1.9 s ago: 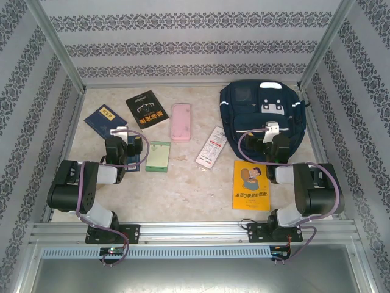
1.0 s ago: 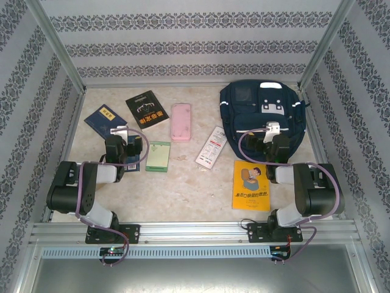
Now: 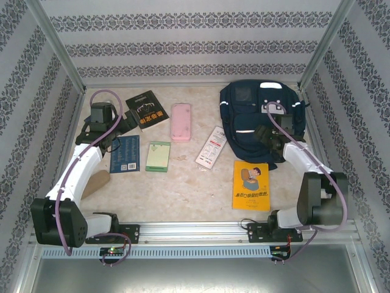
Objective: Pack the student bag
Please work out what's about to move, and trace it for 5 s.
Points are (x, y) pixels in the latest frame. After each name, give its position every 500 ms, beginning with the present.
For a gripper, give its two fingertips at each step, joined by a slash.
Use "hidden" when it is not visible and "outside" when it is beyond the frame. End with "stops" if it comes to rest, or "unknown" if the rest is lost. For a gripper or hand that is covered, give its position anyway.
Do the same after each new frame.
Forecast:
navy backpack: (262, 120) (246, 115) (237, 118) (237, 118) (238, 118) (228, 120) (222, 122) stops
yellow picture book: (251, 186) (241, 189) stops
pink pencil case: (181, 122) (177, 121) (167, 119) (167, 119) (167, 119) (162, 117) stops
white stationery packet: (211, 148) (193, 139) (183, 137) (183, 137) (183, 137) (180, 137) stops
black book with orange title: (147, 110) (146, 109) (137, 106) (137, 106) (137, 106) (134, 105) stops
robot's left gripper: (115, 127)/(134, 117) (120, 128)/(139, 119) (138, 133)/(157, 126) (181, 146)/(199, 140) (201, 146)/(208, 143) (177, 138)/(177, 137) (164, 140)/(169, 138) (184, 124)/(193, 125) (206, 132)/(214, 136) (218, 140)/(225, 144) (222, 146)/(229, 152)
robot's right gripper: (258, 135)/(276, 145) (213, 134)/(231, 140) (193, 136)/(212, 138) (225, 139)/(246, 143) (235, 141)/(257, 145) (237, 138)/(256, 142) (233, 141)/(243, 143) (234, 140)/(241, 141) (238, 146)/(244, 148) (241, 143)/(249, 146) (247, 145)/(256, 151)

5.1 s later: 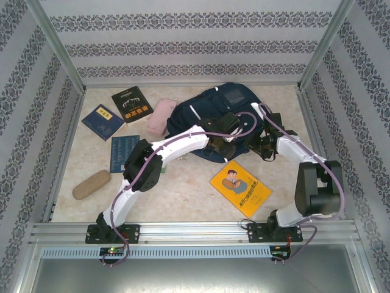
navy backpack: (221, 122) (221, 122) (228, 129) (225, 129) (223, 129) (222, 125) (221, 115) stops
robot's left gripper: (222, 147)/(229, 152) (217, 145)/(224, 150) (217, 139)/(225, 143) (201, 145)/(209, 149) (191, 144)/(205, 145) (194, 141)/(201, 142) (189, 127)/(201, 128) (181, 140)/(197, 134) (192, 137)/(192, 137) (198, 98)/(198, 98) (195, 115)/(195, 115)
robot's right gripper: (247, 146)/(256, 151) (252, 151)/(252, 151) (249, 171)/(255, 175) (252, 151)/(263, 158) (247, 151)/(259, 158) (251, 141)/(252, 142) (250, 112)/(251, 113) (247, 111)/(248, 112) (247, 114)/(247, 114) (245, 121)/(256, 130) (243, 125)/(253, 135)

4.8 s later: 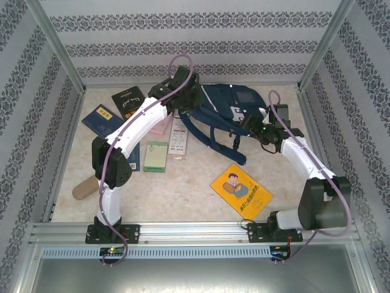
navy backpack: (222, 112) (219, 120) (218, 121) (218, 121) (217, 119) (216, 117) (216, 116) (216, 115) (216, 115) (216, 113) (218, 111)
robot's left gripper: (198, 102)/(199, 102) (190, 135)/(191, 135) (189, 136)/(194, 134) (204, 145)/(212, 147) (217, 153)/(225, 156) (224, 143)/(231, 146) (223, 144)/(228, 145) (223, 145)/(228, 146) (223, 148)/(225, 148) (218, 146)/(219, 146) (193, 138)/(193, 138)
robot's right gripper: (244, 124)/(255, 133) (241, 135)/(248, 145) (239, 143)/(241, 146) (240, 139)/(240, 139) (239, 140)/(239, 141) (238, 137)/(238, 138) (237, 137)/(238, 138) (237, 137)/(238, 137) (237, 137)/(238, 137) (237, 136)/(237, 137) (242, 132)/(242, 133)

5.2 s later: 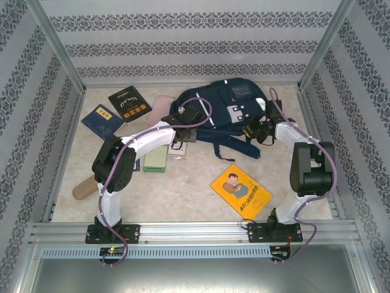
navy backpack: (220, 111) (232, 115) (239, 118) (243, 119) (246, 121) (241, 120) (235, 120) stops
robot's left gripper: (186, 135)/(186, 135) (210, 138)/(210, 138) (225, 150)/(225, 150) (224, 155)/(224, 155) (199, 141)/(199, 141) (194, 137)/(194, 137) (219, 150)/(219, 150) (227, 156)/(228, 156) (229, 159)/(229, 159) (224, 157)/(224, 157) (196, 137)/(196, 137)
robot's right gripper: (245, 130)/(245, 131) (255, 118)/(262, 127) (235, 141)/(241, 149) (236, 149)/(237, 149) (249, 150)/(249, 151) (257, 141)/(257, 142) (263, 121)/(271, 129) (246, 144)/(254, 152) (243, 150)/(250, 158) (248, 154)/(248, 154) (252, 152)/(252, 153)

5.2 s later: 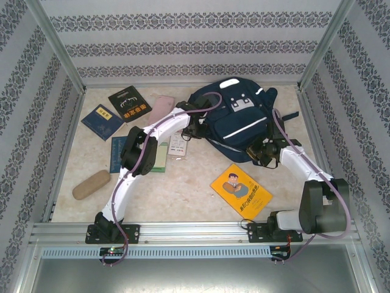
navy backpack: (235, 118) (234, 121) (233, 124) (234, 125) (241, 122) (246, 117) stops
yellow picture book: (241, 192) (241, 192) (241, 192) (241, 192) (241, 192) (241, 192) (241, 192) (229, 185) (209, 170) (206, 165) (204, 167)
robot's left gripper: (197, 136)/(197, 136) (195, 123)/(195, 123) (186, 120)/(197, 121) (186, 140)/(195, 139) (201, 148)/(206, 148) (203, 127)/(211, 126) (187, 120)/(208, 118) (167, 133)/(189, 131) (158, 142)/(180, 139) (170, 162)/(190, 156) (178, 180)/(196, 171)
robot's right gripper: (249, 153)/(249, 153) (214, 146)/(215, 146) (198, 142)/(205, 145) (216, 128)/(224, 130) (224, 130)/(233, 133) (233, 124)/(243, 127) (230, 168)/(240, 169) (212, 177)/(222, 178) (188, 154)/(197, 155) (212, 152)/(225, 153) (216, 163)/(227, 164)

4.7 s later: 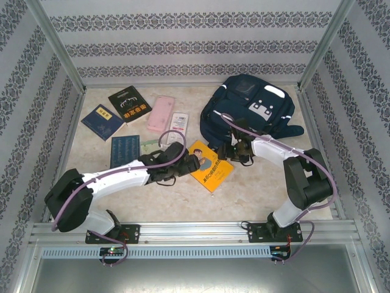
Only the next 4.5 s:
yellow picture book: (207, 165) (202, 168) (198, 169) (195, 169) (194, 169) (192, 168) (190, 167) (188, 162) (187, 152) (186, 142)
robot's left gripper: (175, 171)/(195, 164) (179, 180)/(196, 170) (179, 180)/(194, 172) (179, 180)/(192, 173) (178, 179)/(188, 172) (177, 178)/(186, 170) (184, 169)/(190, 162) (183, 167)/(185, 166) (185, 150)/(188, 149) (179, 144)/(182, 143)
robot's right gripper: (221, 157)/(233, 159) (211, 170)/(222, 170) (210, 167)/(219, 168) (203, 170)/(210, 170) (202, 170)/(209, 170) (202, 170)/(209, 170) (199, 170)/(205, 171) (198, 169)/(206, 169) (216, 127)/(226, 126) (226, 129)/(237, 125)

